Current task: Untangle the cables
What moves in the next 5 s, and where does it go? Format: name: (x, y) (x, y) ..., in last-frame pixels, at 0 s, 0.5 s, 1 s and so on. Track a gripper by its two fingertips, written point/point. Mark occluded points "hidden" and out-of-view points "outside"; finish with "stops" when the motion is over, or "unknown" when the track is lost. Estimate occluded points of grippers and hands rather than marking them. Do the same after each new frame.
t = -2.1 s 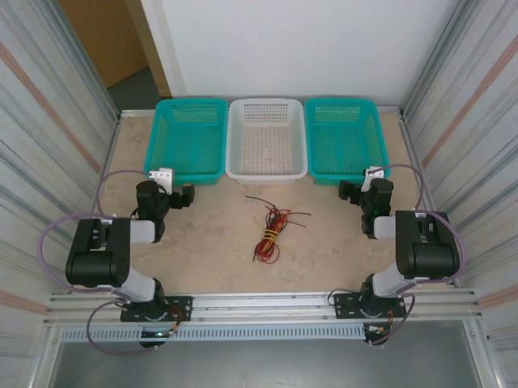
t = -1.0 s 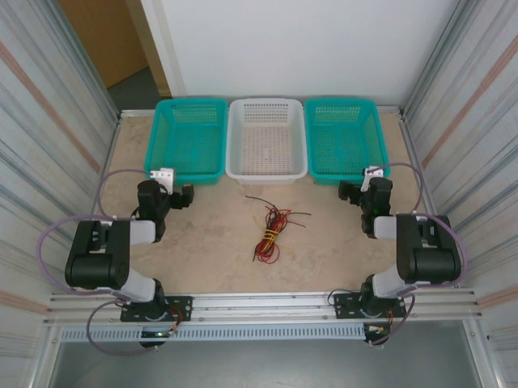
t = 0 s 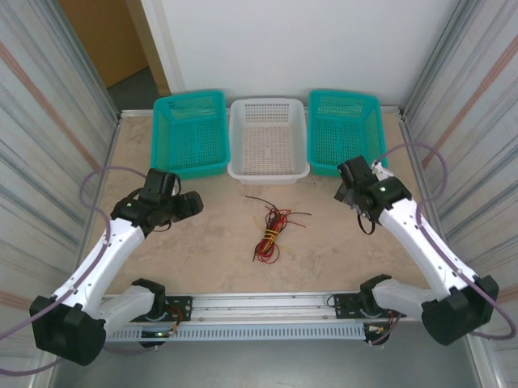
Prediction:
robot's left gripper: (176, 212)/(198, 204) (186, 186)/(202, 174) (180, 160)/(184, 156) (182, 167)/(183, 166) (184, 170)/(186, 169) (197, 170)/(199, 168) (199, 175)/(209, 170) (217, 202)/(227, 200) (215, 212)/(223, 209) stops
robot's right gripper: (348, 194)/(378, 209) (323, 175)/(349, 185) (321, 192)/(340, 197) (346, 177)/(363, 185) (354, 163)/(369, 172) (368, 169)/(382, 176) (342, 165)/(360, 172) (330, 161)/(347, 166) (331, 161)/(347, 166) (335, 164)/(355, 170) (330, 155)/(347, 160)

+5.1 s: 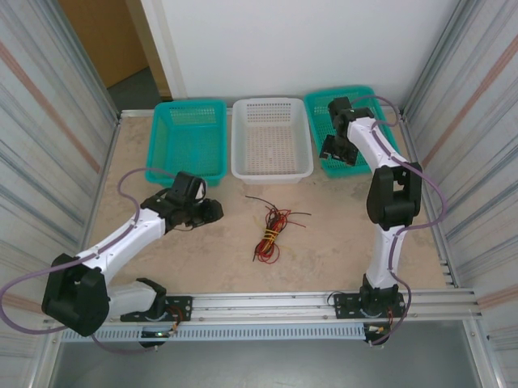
yellow cable: (271, 237) (271, 237) (271, 237) (271, 237) (269, 235) (268, 234) (267, 233) (258, 232) (246, 231) (244, 228) (243, 226)
yellow cable: (268, 234) (268, 234) (268, 234) (268, 234) (267, 234) (267, 232) (266, 231) (256, 230) (245, 228) (242, 225) (242, 222)
red cables: (272, 236) (272, 236) (272, 236) (272, 236) (270, 237) (269, 235) (268, 234) (260, 233) (251, 232) stops
black cables: (272, 226) (272, 226) (272, 226) (271, 226) (264, 228) (264, 228) (263, 227) (257, 227) (248, 226) (245, 224) (245, 221)
robot's left gripper: (212, 216)/(221, 214) (212, 217)/(221, 215) (211, 216)/(221, 213) (213, 217)/(224, 213) (213, 221)/(224, 217) (215, 224)/(228, 219) (229, 233)/(245, 228) (242, 229)/(258, 220) (241, 228)/(252, 220) (240, 224)/(247, 216) (240, 217)/(242, 215)
robot's right gripper: (327, 159)/(344, 163) (323, 160)/(339, 164) (292, 200)/(317, 200) (269, 229)/(293, 231) (258, 225)/(273, 223) (265, 245)/(291, 237) (272, 247)/(278, 245) (270, 243)/(273, 242) (261, 245)/(263, 244) (257, 243)/(259, 242) (254, 230)/(276, 220)

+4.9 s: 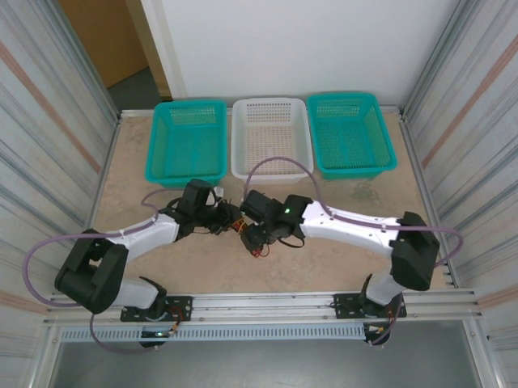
yellow cable: (243, 227) (246, 219) (253, 217) (249, 209) (245, 201) (241, 193) (253, 198) (264, 204) (310, 199) (357, 194) (355, 197)
yellow cable: (241, 224) (244, 213) (248, 207) (243, 200) (237, 193) (231, 186) (238, 196) (244, 206) (220, 202) (195, 197) (223, 217)
red cables: (248, 230) (250, 223) (256, 220) (252, 212) (248, 204) (244, 196) (250, 207) (255, 218) (230, 212) (205, 206) (229, 225)
black cables: (244, 223) (248, 213) (253, 209) (247, 201) (241, 193) (235, 184) (242, 196) (250, 208) (224, 201) (198, 195) (224, 214)
robot's left gripper: (242, 220)/(244, 218) (244, 206)/(245, 205) (250, 201)/(252, 201) (248, 202)/(249, 202) (250, 201)/(251, 201) (232, 178)/(233, 178) (223, 195)/(225, 194) (247, 198)/(248, 198) (218, 145)/(219, 145) (177, 178)/(180, 176) (246, 222)/(249, 222)
robot's right gripper: (250, 240)/(267, 229) (272, 202)/(295, 203) (264, 206)/(283, 210) (276, 210)/(285, 210) (289, 195)/(289, 195) (272, 227)/(272, 227) (285, 200)/(286, 200) (303, 167)/(303, 168) (304, 214)/(304, 214) (400, 182)/(400, 183) (403, 169)/(403, 169)

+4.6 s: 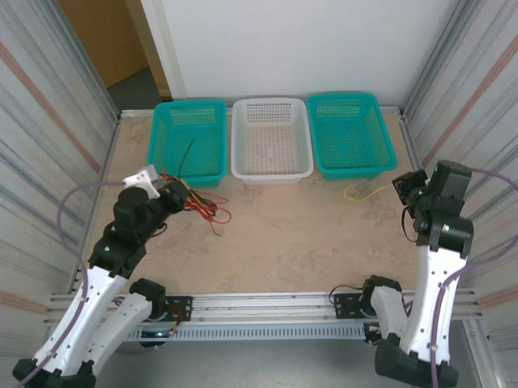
yellow cable: (366, 193) (352, 198) (335, 198) (312, 189) (293, 182) (286, 194) (278, 221) stops
yellow cable: (190, 196) (231, 222) (257, 237) (261, 236) stops
red cables: (200, 205) (237, 230) (259, 244) (261, 243) stops
black cables: (193, 194) (232, 219) (255, 234) (254, 236) (252, 236) (251, 234) stops
robot's left gripper: (184, 184)/(187, 183) (248, 221)/(251, 221) (239, 206)/(265, 207) (268, 195)/(282, 217) (285, 212)/(287, 217) (280, 205)/(280, 205) (203, 148)/(204, 148) (278, 234)/(289, 247) (279, 201)/(293, 212) (281, 211)/(292, 224) (276, 203)/(290, 217)
robot's right gripper: (402, 179)/(402, 179) (401, 169)/(401, 169) (375, 160)/(376, 160) (316, 143)/(317, 143) (304, 132)/(304, 132) (299, 138)/(304, 139) (330, 150)/(350, 161) (343, 184)/(362, 196) (340, 155)/(355, 164) (336, 155)/(352, 166) (334, 160)/(350, 170)

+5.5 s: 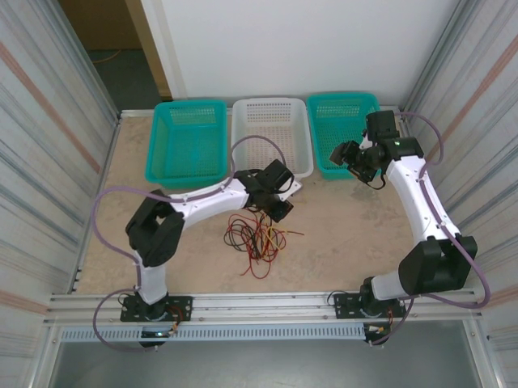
yellow cable: (281, 221) (246, 190) (183, 157) (184, 160) stops
robot's left gripper: (285, 213)/(285, 213) (241, 170)/(241, 170) (172, 147)/(172, 147) (168, 150)/(189, 143) (205, 153)/(232, 166) (221, 164)/(246, 179) (221, 160)/(247, 174) (221, 160)/(247, 174) (204, 167)/(227, 163) (228, 186)/(251, 187) (222, 211)/(242, 214)
robot's right gripper: (335, 160)/(350, 171) (329, 162)/(345, 172) (321, 166)/(337, 174) (318, 147)/(334, 156) (320, 137)/(332, 145) (327, 143)/(337, 149) (316, 140)/(327, 146) (311, 137)/(323, 142) (314, 116)/(331, 123) (284, 175)/(306, 176) (286, 224)/(308, 224)

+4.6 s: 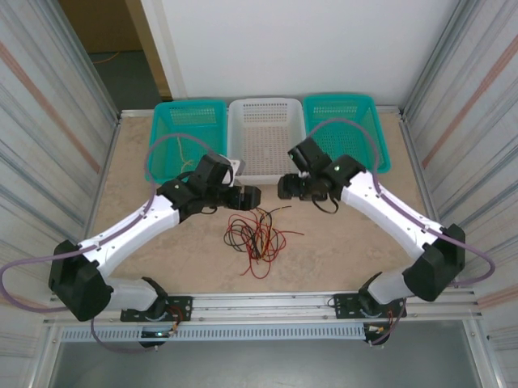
yellow cable: (264, 236) (264, 236) (264, 236) (267, 232) (270, 227) (271, 218) (275, 202) (279, 186) (300, 170) (322, 155) (309, 133)
red cables: (261, 239) (261, 239) (261, 239) (262, 240) (264, 240) (266, 233) (262, 237) (257, 241) (262, 245) (266, 250) (266, 250)
black cables: (250, 231) (250, 231) (250, 231) (255, 234) (260, 237) (264, 226) (255, 227) (247, 227) (252, 234) (256, 241) (257, 242)
robot's left gripper: (235, 193)/(257, 197) (218, 214)/(238, 216) (224, 225)/(226, 225) (223, 226)/(227, 226) (239, 209)/(255, 211) (249, 207)/(259, 205) (248, 211)/(256, 208) (228, 204)/(228, 204) (232, 214)/(239, 212) (225, 198)/(251, 201) (282, 184)/(295, 207)
robot's right gripper: (284, 191)/(306, 192) (288, 229)/(310, 229) (278, 222)/(293, 224) (277, 214)/(278, 214) (270, 194)/(271, 194) (272, 186)/(272, 185) (267, 188)/(267, 188) (327, 162)/(328, 162) (354, 163)/(354, 163) (343, 134)/(344, 134) (319, 118)/(319, 118)

